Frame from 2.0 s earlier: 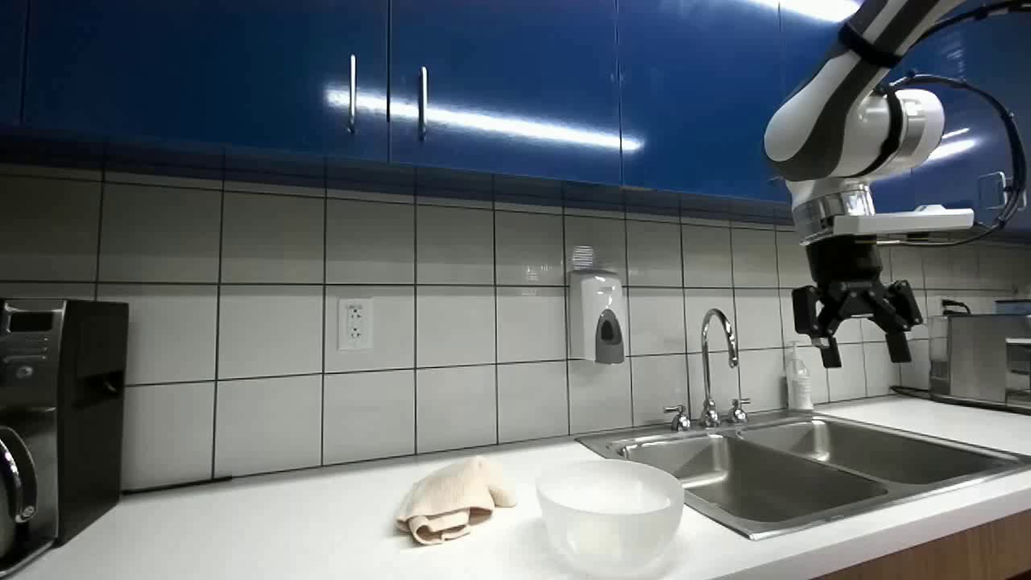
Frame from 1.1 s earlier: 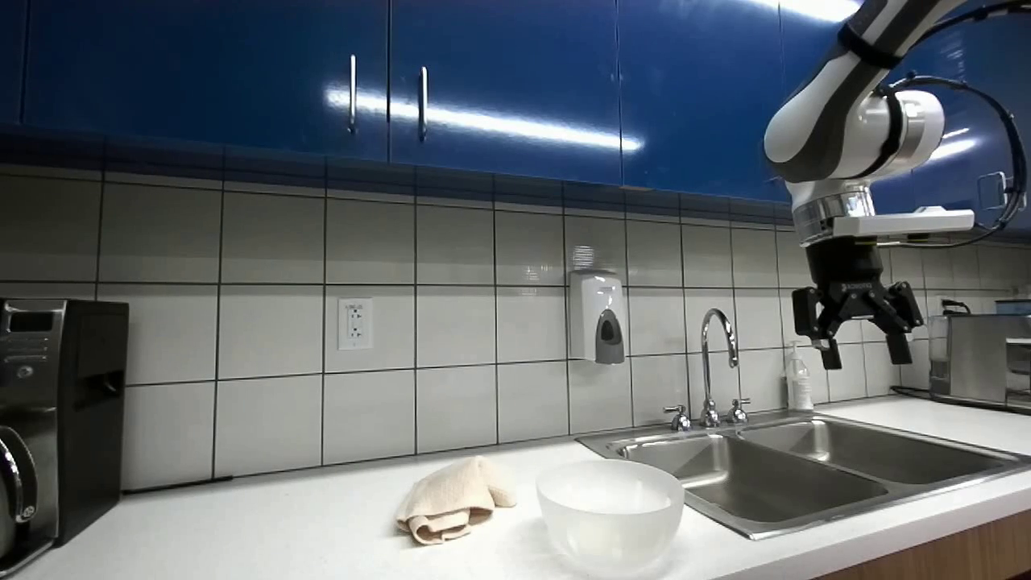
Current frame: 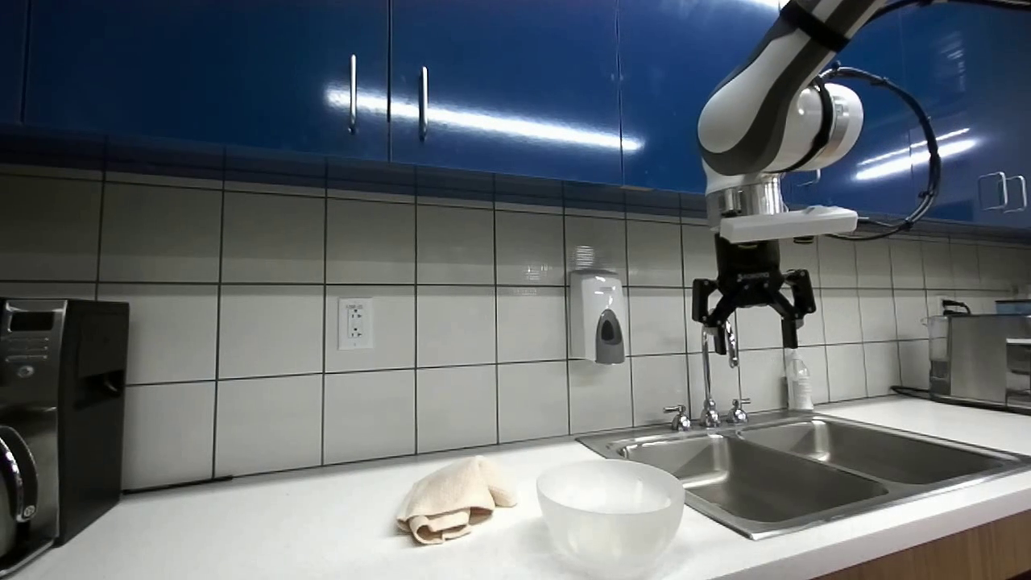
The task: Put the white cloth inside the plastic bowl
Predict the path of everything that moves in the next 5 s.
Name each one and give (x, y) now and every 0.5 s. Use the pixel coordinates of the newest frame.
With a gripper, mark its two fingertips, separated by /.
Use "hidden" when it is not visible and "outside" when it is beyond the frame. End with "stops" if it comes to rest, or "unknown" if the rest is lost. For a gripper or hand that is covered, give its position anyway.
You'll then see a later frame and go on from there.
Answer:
gripper: (787, 347)/(724, 354) (731, 343)/(671, 347) (676, 347)/(619, 351) (625, 349)/(569, 352) (571, 369)/(516, 373) (534, 396)/(481, 399) (513, 422)/(461, 427) (507, 438)/(456, 445) (503, 456)/(452, 463) (498, 471)/(447, 476) (493, 477)/(444, 481)

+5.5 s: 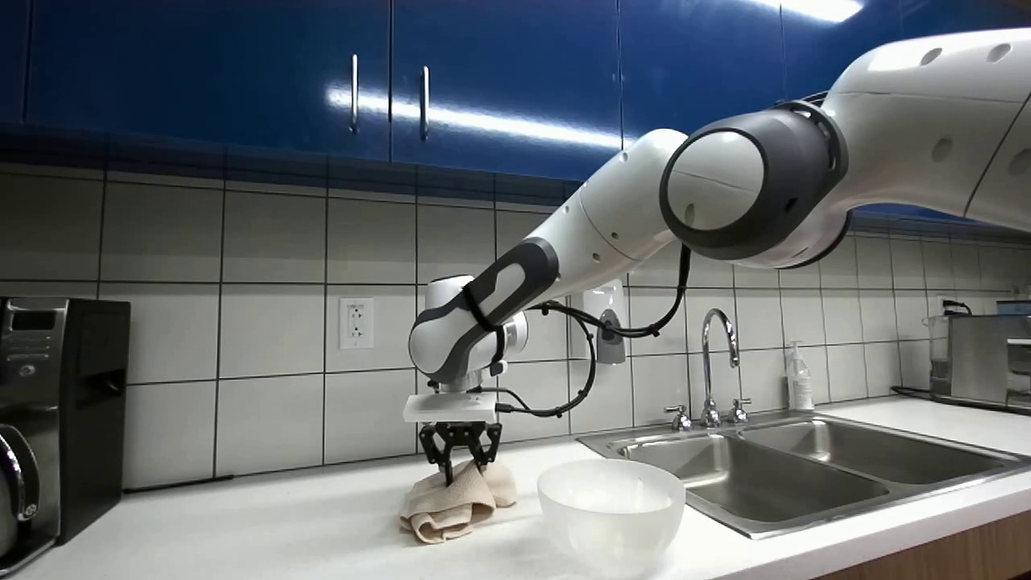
off-white cloth: (456, 501) (456, 500) (453, 491) (456, 469) (463, 455) (474, 435) (482, 411) (490, 389) (519, 388) (554, 397) (575, 423)
gripper: (480, 483)/(451, 484) (466, 484)/(464, 484) (460, 472)/(458, 472) (454, 437)/(452, 437) (461, 421)/(458, 421) (471, 398)/(469, 398) (480, 377)/(477, 377) (487, 350)/(485, 350) (518, 345)/(515, 345) (553, 354)/(550, 354) (578, 378)/(576, 378)

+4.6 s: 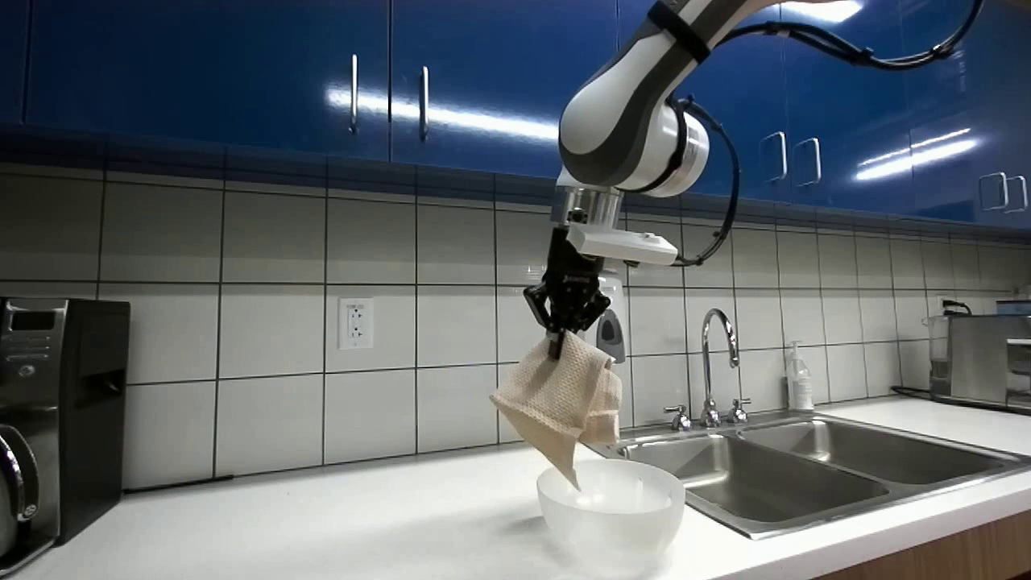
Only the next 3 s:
off-white cloth: (561, 400) (578, 429) (596, 459) (604, 489) (606, 506) stops
gripper: (558, 357)/(556, 357) (582, 383)/(580, 383) (589, 411)/(587, 411) (596, 446)/(594, 446) (610, 461)/(591, 464) (624, 450)/(577, 458) (628, 424)/(578, 431)

